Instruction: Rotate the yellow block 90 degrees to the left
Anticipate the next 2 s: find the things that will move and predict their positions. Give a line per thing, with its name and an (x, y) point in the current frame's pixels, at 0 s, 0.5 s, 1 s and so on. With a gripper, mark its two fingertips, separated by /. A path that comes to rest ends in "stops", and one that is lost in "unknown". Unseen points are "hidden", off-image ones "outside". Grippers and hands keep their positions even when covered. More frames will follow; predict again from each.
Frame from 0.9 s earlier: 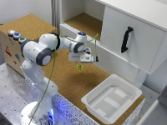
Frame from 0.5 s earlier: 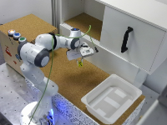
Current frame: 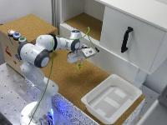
yellow block: (80, 66) (81, 69) (80, 70) (80, 71) (80, 71)
gripper: (81, 63)/(78, 64) (82, 65)/(80, 67) (81, 66)/(78, 67) (81, 68)/(79, 69) (83, 64)/(79, 67)

